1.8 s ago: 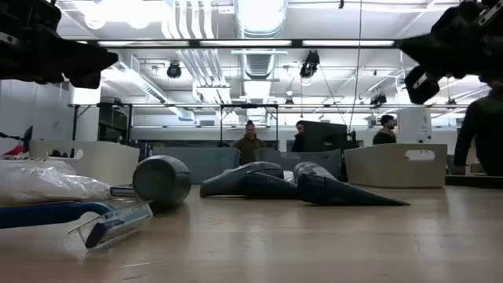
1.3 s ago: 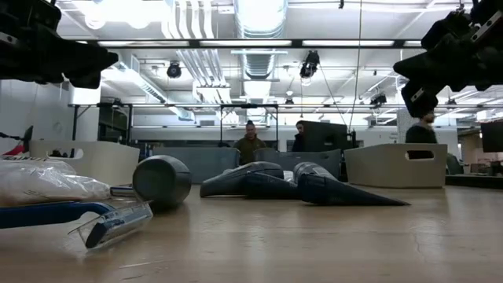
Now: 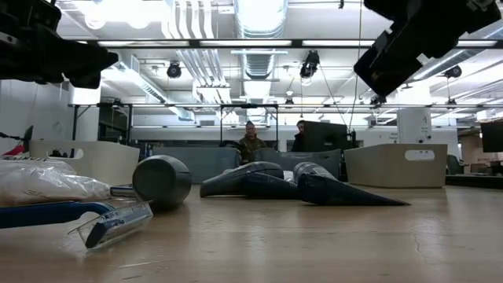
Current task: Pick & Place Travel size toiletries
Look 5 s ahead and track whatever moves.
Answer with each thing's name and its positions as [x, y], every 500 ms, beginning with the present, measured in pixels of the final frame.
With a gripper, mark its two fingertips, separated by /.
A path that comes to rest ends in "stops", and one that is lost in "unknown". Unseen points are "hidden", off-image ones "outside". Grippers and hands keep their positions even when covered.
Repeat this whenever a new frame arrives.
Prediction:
dark blue shave butter tube: [346, 192] [346, 192] [346, 192] [346, 191] [345, 190] [344, 188] [339, 186] [328, 174] [302, 141] [283, 107] [272, 88]
robot's left gripper: [117, 73]/[107, 69] [117, 73]/[107, 69] [117, 73]/[107, 69] [117, 73]/[107, 69] [117, 73]/[107, 69] [117, 72]/[107, 69] [117, 73]/[107, 69] [117, 72]/[107, 69] [118, 59]/[109, 50] [122, 55]/[114, 45] [134, 73]/[127, 65]
robot's right gripper: [390, 59]/[376, 73] [407, 138]/[380, 153] [400, 154]/[378, 163] [393, 173]/[369, 180] [379, 176]/[355, 178] [365, 208]/[345, 205] [356, 203]/[346, 201] [347, 196]/[346, 196] [320, 154]/[319, 154] [302, 122]/[300, 123] [288, 101]/[287, 102]

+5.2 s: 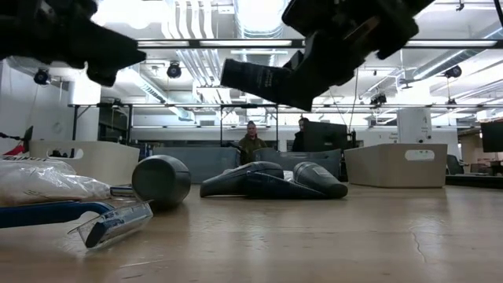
dark blue shave butter tube: [267, 83] [251, 80] [247, 77] [245, 76] [235, 69] [227, 47] [220, 20] [219, 16] [222, 25] [257, 63] [312, 95]
robot's left gripper: [149, 72]/[142, 63] [207, 72]/[202, 67] [239, 74]/[236, 71] [243, 68]/[242, 66] [231, 63]/[230, 60] [199, 31]/[197, 22] [214, 15]/[213, 6] [215, 16]/[214, 8] [215, 21]/[215, 12] [215, 45]/[215, 30] [214, 65]/[210, 53]
robot's right gripper: [278, 99]/[277, 99] [258, 94]/[258, 94] [255, 91]/[254, 91] [254, 89]/[253, 89] [274, 78]/[268, 83] [275, 22]/[269, 36] [249, 19]/[245, 37] [249, 17]/[247, 27] [250, 24]/[250, 24] [273, 53]/[273, 53] [324, 82]/[324, 82]

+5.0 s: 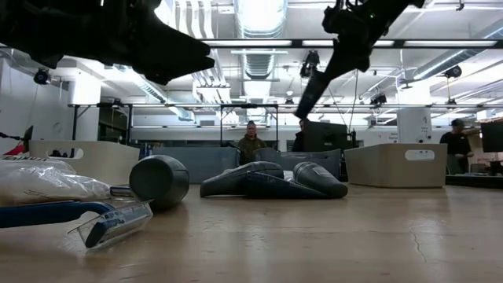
dark blue shave butter tube: [312, 95] [337, 107] [365, 130] [381, 149] [390, 162] [392, 164] hidden hidden hidden hidden hidden
robot's left gripper: [214, 65]/[210, 53] [196, 71]/[174, 57] [177, 89]/[152, 79] [177, 89]/[152, 78] [177, 89]/[153, 78] [177, 88]/[153, 78] [177, 88]/[153, 78] [180, 85]/[156, 70] [186, 78]/[166, 55] [188, 81]/[167, 59] [212, 98]/[198, 85]
robot's right gripper: [324, 82]/[324, 82] [345, 95]/[346, 95] [370, 114]/[371, 114] [385, 133]/[385, 133] [392, 145]/[392, 145] [390, 145]/[393, 144] [384, 136]/[391, 135] [378, 103]/[388, 104] [354, 55]/[361, 65] [340, 32]/[338, 46] [360, 31]/[353, 45]

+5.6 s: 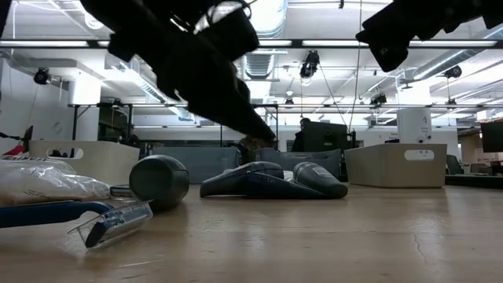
dark blue shave butter tube: [283, 187] [283, 187] [283, 187] [280, 187] [274, 188] [273, 189] [273, 189] [273, 189] [273, 186] [264, 162] [244, 105]
grey travel bottle: [242, 179] [215, 179] stops
robot's left gripper: [272, 140]/[269, 139] [258, 182]/[260, 185] [260, 189]/[263, 193] [259, 191]/[260, 194] [247, 150]/[243, 146] [237, 119]/[233, 113] [249, 151]/[244, 146] [252, 190]/[250, 191] [254, 191]/[255, 193] [248, 168]/[250, 165] [222, 108]/[220, 96]
robot's right gripper: [363, 29]/[358, 39] [356, 54]/[352, 60] [346, 53]/[339, 63] [343, 59]/[334, 72] [341, 53]/[329, 67] [340, 60]/[330, 70] [338, 67]/[329, 74] [327, 80]/[321, 84] [315, 99]/[312, 101] [318, 80]/[314, 82] [319, 64]/[311, 69]

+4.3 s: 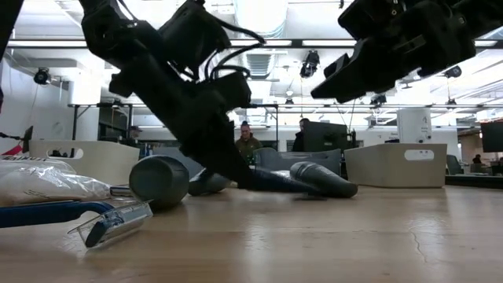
dark blue shave butter tube: [273, 182] [252, 130] [232, 68] [226, 24] [230, 2] [232, 6] [239, 24] [266, 44] [310, 51] [357, 70] [398, 98]
robot's left gripper: [255, 185]/[256, 184] [234, 132]/[234, 125] [206, 79]/[203, 64] [198, 39]/[196, 17] [205, 14]/outside [210, 10]/outside [218, 14]/outside [222, 20]/outside [220, 24]/[213, 1] [212, 36]/[199, 21] [176, 59]/[160, 41]
robot's right gripper: [315, 94]/[313, 95] [318, 65]/[313, 68] [314, 51]/[301, 58] [283, 22]/[274, 20] [256, 8]/[251, 6] outside [267, 12]/[267, 12] [291, 32]/[291, 32] [324, 34]/[324, 34] [367, 54]/[367, 54] [402, 81]/[402, 81]

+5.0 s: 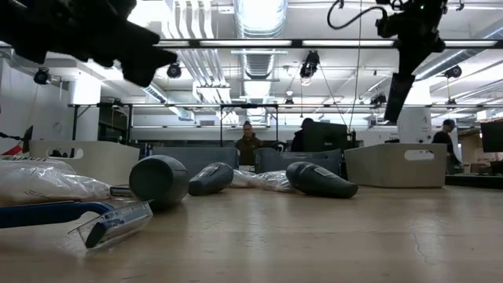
dark blue shave butter tube: [398, 98] [409, 132] [407, 156] [401, 163] stops
robot's left gripper: [176, 59]/[160, 41] [168, 80]/[153, 61] [168, 80]/[153, 62] [168, 80]/[153, 62] [168, 80]/[153, 62] [168, 80]/[153, 62] [168, 80]/[153, 62] [168, 79]/[153, 62] [171, 81]/[159, 61] [171, 80]/[158, 62] [163, 81]/[147, 67]
robot's right gripper: [402, 81]/[402, 81] [407, 112]/[407, 112] [407, 138]/[407, 138] [400, 146]/[400, 146] [401, 143]/[401, 143] [400, 144]/[403, 144] [383, 120]/[389, 120] [362, 82]/[365, 87] [346, 43]/[342, 50] [342, 35]/[339, 38] [302, 55]/[296, 59]

